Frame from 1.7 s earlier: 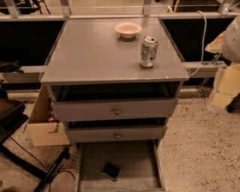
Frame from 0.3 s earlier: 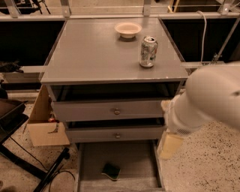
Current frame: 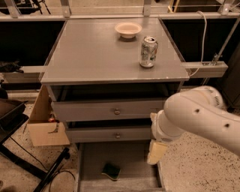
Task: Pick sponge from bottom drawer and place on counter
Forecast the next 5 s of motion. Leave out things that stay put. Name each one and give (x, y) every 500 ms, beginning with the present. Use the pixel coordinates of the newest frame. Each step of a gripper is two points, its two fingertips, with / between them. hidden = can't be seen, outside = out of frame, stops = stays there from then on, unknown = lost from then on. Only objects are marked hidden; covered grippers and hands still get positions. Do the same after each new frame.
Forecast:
robot gripper with yellow fingers: (150, 162)/(151, 116) (146, 164)/(148, 121) (141, 168)/(144, 128) (136, 176)/(140, 140) (133, 178)/(138, 144) (131, 178)/(136, 146) (129, 178)/(134, 147) (122, 181)/(127, 152) (116, 185)/(123, 157) (111, 186)/(118, 159) (109, 183)/(116, 161)

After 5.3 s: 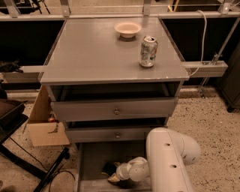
green and yellow sponge: (111, 171) (109, 170) (108, 170) (106, 169) (103, 166) hidden hidden hidden hidden (127, 109) (132, 80)
robot gripper with yellow fingers: (109, 179)/(114, 164) (108, 178)/(113, 163) (108, 178)/(111, 163) (107, 176)/(109, 161) (104, 174)/(104, 157) (110, 167)/(107, 151) (122, 157)/(121, 142) (121, 149)/(122, 134) (123, 137)/(126, 121) (128, 118)/(132, 101) (134, 90)/(136, 71)

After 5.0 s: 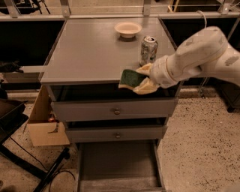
green and yellow sponge: (132, 80) (126, 61) (110, 47) (97, 41) (84, 35) (83, 36) (84, 38) (84, 43) (86, 53) (88, 59) (88, 59)
robot gripper with yellow fingers: (134, 90)/(136, 71) (128, 72)/(128, 50) (113, 59)/(112, 35) (99, 52)/(101, 31) (86, 45)/(89, 26) (85, 46)/(88, 27) (86, 48)/(87, 29) (87, 50)/(88, 26) (89, 51)/(92, 13) (100, 45)/(103, 4) (125, 28)/(128, 2)

